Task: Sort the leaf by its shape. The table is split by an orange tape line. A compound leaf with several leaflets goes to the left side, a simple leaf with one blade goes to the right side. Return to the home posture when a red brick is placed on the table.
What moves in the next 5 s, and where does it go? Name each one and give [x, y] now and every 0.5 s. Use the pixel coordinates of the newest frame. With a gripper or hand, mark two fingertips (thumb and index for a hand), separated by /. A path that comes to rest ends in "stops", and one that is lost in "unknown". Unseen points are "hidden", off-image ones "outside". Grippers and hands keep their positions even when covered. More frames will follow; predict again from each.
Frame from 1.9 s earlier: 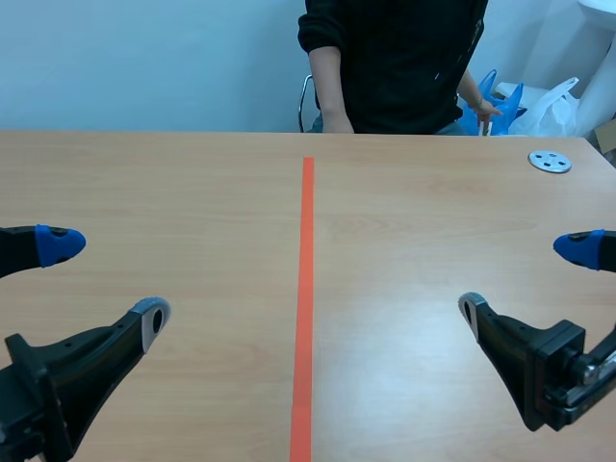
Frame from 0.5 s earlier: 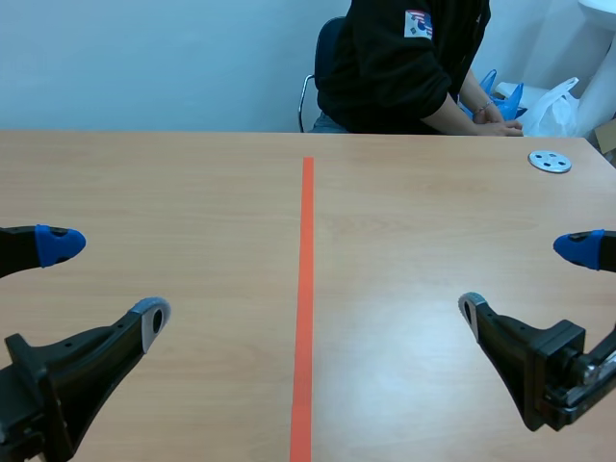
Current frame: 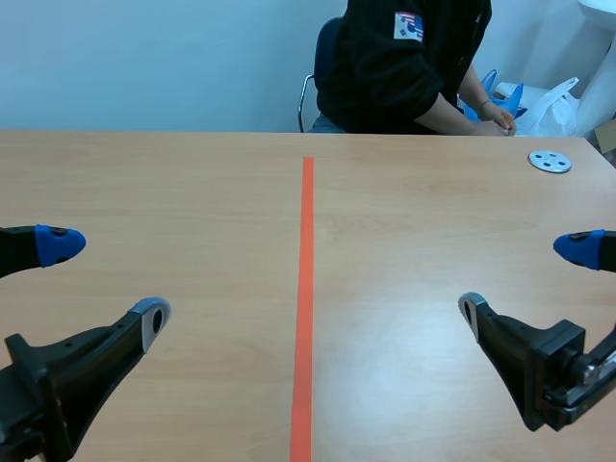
white card with three-leaflet leaf: hidden [480, 93] [348, 231] [304, 314] [301, 326] [301, 326] [301, 326] [301, 326] [301, 326] [301, 328] [302, 333]
hand on the left: [504, 131]/[507, 140] [483, 97]/[490, 107] [357, 220]/[323, 234] [330, 315]/[267, 312] [347, 201]/[280, 221] [332, 138]/[321, 152] stops
robot's left gripper: [74, 243]/[151, 297] [74, 243]/[151, 297] [74, 243]/[151, 297] [74, 243]/[151, 297] [82, 256]/[156, 313] [131, 276]/[189, 335] [207, 287]/[250, 357] [254, 288]/[290, 356] [295, 296]/[331, 364] [300, 314]/[320, 355] [305, 327]/[306, 328]

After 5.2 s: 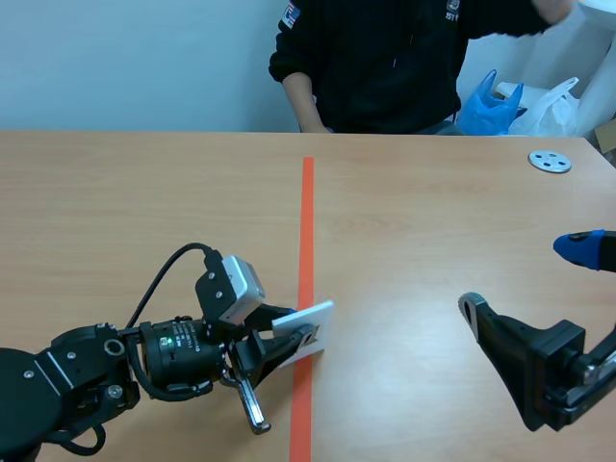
white card with three-leaflet leaf: [302, 334] [212, 203] [114, 219] [103, 246] [99, 254] [99, 254] [99, 254] [99, 254] [99, 254] [99, 254] hidden
white card with spiky palmate leaf: hidden hidden hidden hidden hidden hidden [465, 139] [404, 120] [366, 171] [310, 277] [298, 298]
hand on the left: [332, 139]/[321, 154] [332, 139]/[321, 154] [335, 141]/[322, 155] [338, 141]/[326, 156] [340, 142]/[328, 156] [342, 142]/[331, 157] [365, 136]/[363, 147] [384, 121]/[389, 131] [368, 174]/[354, 182] [334, 275]/[284, 279] [348, 178]/[299, 191]
hand on the right: outside [595, 42]/[613, 34] [494, 142]/[504, 147] outside outside [547, 134]/[557, 136] [473, 131]/[479, 137] [436, 134]/[440, 141] outside outside outside
robot's left gripper: [304, 319]/[305, 320] [205, 189]/[206, 189] [110, 213]/[111, 213] [88, 228]/[92, 227] [66, 205]/[103, 202] [149, 171]/[209, 192] [209, 239]/[278, 295] [196, 265]/[275, 314] [195, 264]/[274, 313] [195, 264]/[274, 312] [195, 264]/[271, 316]

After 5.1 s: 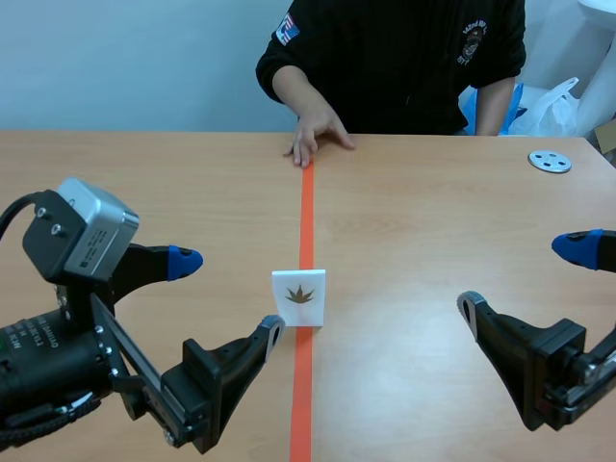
white card with spiky palmate leaf: [298, 298] [298, 298] [298, 298] [300, 300] [301, 302] [298, 290] [238, 257] [152, 260] [74, 292] [63, 287] [64, 293]
white card with ginkgo leaf: hidden hidden hidden hidden hidden hidden hidden hidden hidden [517, 132] [420, 142]
hand on the left: [353, 148]/[306, 165] [329, 133]/[319, 145] [336, 135]/[324, 149] [337, 136]/[326, 150] [338, 137]/[327, 152] [339, 138]/[327, 152] [339, 138]/[327, 152] [339, 137]/[327, 152] [339, 136]/[327, 151] [379, 132]/[375, 141] [382, 135]/[378, 144]
hand on the right: outside [567, 121]/[580, 119] [487, 133]/[495, 135] outside outside outside outside outside [512, 143]/[525, 148] [511, 117]/[521, 119] [429, 133]/[434, 139]
robot's left gripper: [195, 262]/[267, 313] [217, 262]/[271, 311] [270, 258]/[314, 312] [304, 292]/[329, 330] [299, 294]/[306, 303] [301, 290]/[302, 291] [241, 250]/[242, 250] [120, 262]/[122, 262] [70, 289]/[72, 289] [57, 287]/[62, 286] [30, 289]/[82, 278]

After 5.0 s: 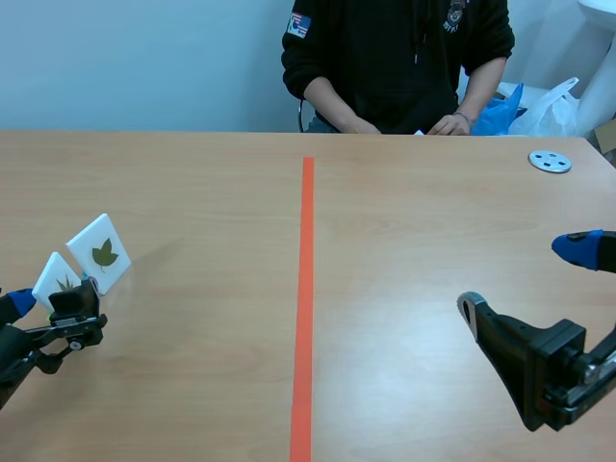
white card with ginkgo leaf: [420, 142] hidden hidden hidden [333, 198] [296, 299] [296, 300] [296, 301] [296, 301] [297, 303] [298, 308]
hand on the left: [382, 135]/[378, 144] [379, 138]/[374, 148] [377, 138]/[373, 148] [364, 154]/[352, 168] [337, 210]/[299, 226] [332, 286]/[253, 291] [333, 216]/[284, 223] [333, 146]/[316, 156] [337, 134]/[325, 146] [342, 135]/[330, 148] [345, 136]/[332, 149]
hand on the right: [429, 133]/[434, 139] [428, 136]/[433, 143] [430, 136]/[435, 144] [431, 137]/[436, 144] outside outside outside [553, 132]/[564, 134] [497, 124]/[504, 127] [485, 138]/[494, 142] [487, 142]/[497, 147]
robot's left gripper: [30, 289]/[82, 278] outside/[46, 185] [97, 208]/[172, 248] [140, 239]/[216, 281] [134, 227]/[215, 270] [135, 228]/[216, 272] [160, 272]/[226, 314] [213, 282]/[269, 323] [246, 279]/[293, 327] [293, 289]/[338, 343] [304, 302]/[320, 320]

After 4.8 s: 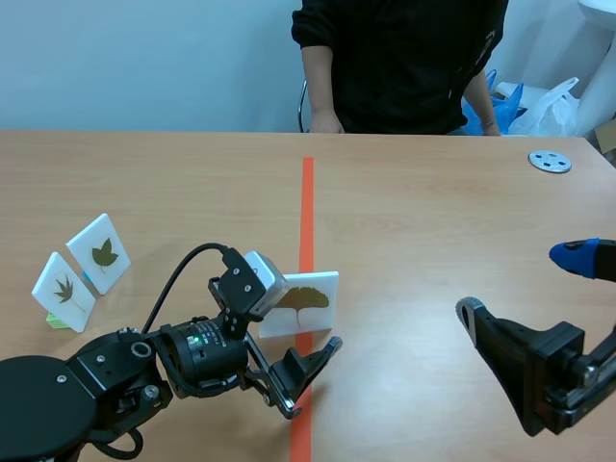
white card with ginkgo leaf: [297, 304] [299, 313] [269, 306] [178, 287] [103, 292] [70, 346] [59, 346] stops
white card with fern leaf: hidden hidden hidden hidden [535, 138] [476, 140] hidden hidden hidden hidden [344, 100]
hand on the left: [345, 136]/[332, 149] [345, 136]/[332, 149] [343, 136]/[331, 149] [342, 137]/[330, 150] [340, 137]/[329, 151] [339, 136]/[329, 151] [350, 144]/[343, 158] [354, 147]/[348, 161] [355, 147]/[349, 161] [353, 142]/[350, 157] [345, 115]/[350, 137]
hand on the right: [487, 142]/[497, 147] outside [489, 142]/[500, 147] [506, 134]/[514, 135] [532, 133]/[541, 135] [482, 132]/[489, 134] [447, 138]/[451, 145] [430, 139]/[433, 149] [430, 139]/[433, 149] [433, 141]/[436, 149] outside
robot's left gripper: [299, 295]/[331, 333] [302, 314]/[305, 316] [274, 300]/[275, 301] [191, 280]/[193, 281] [118, 285]/[119, 285] [79, 339]/[81, 339] [59, 335]/[61, 335] [21, 328]/[76, 318] outside/[34, 246] [46, 258]/[139, 287] [97, 269]/[185, 313]

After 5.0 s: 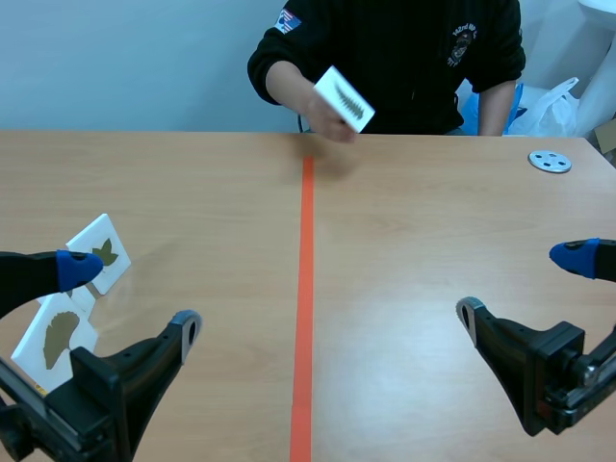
white card with fern leaf: [344, 100] [296, 248] [302, 296] [303, 298] [303, 300] [303, 301] [302, 302] [297, 309] [377, 272] [480, 223] [528, 206]
hand on the left: [345, 115]/[350, 137] [325, 254]/[272, 274] [330, 296]/[269, 308] [330, 228]/[289, 240] [330, 160]/[310, 172] [333, 134]/[320, 146] [336, 137]/[322, 151] [338, 139]/[326, 154] [341, 139]/[328, 153] stops
hand on the right: outside outside outside outside [501, 147]/[512, 154] [526, 105]/[539, 105] [496, 125]/[505, 126] [493, 136]/[502, 138] [490, 137]/[499, 139] [484, 137]/[493, 140] [478, 143]/[486, 148]
robot's left gripper: [97, 269]/[185, 313] [130, 285]/[215, 340] [130, 286]/[215, 340] [129, 292]/[213, 346] [123, 301]/[204, 349] [122, 305]/[202, 354] stops
robot's right gripper: [468, 311]/[552, 262] [468, 311]/[552, 262] [466, 298]/[549, 249] [408, 318]/[477, 269] [367, 334]/[427, 280] [312, 339]/[364, 283] [274, 341]/[313, 294] [292, 320]/[297, 314] [333, 254]/[337, 250] [501, 190]/[508, 189] [519, 210]/[525, 210]

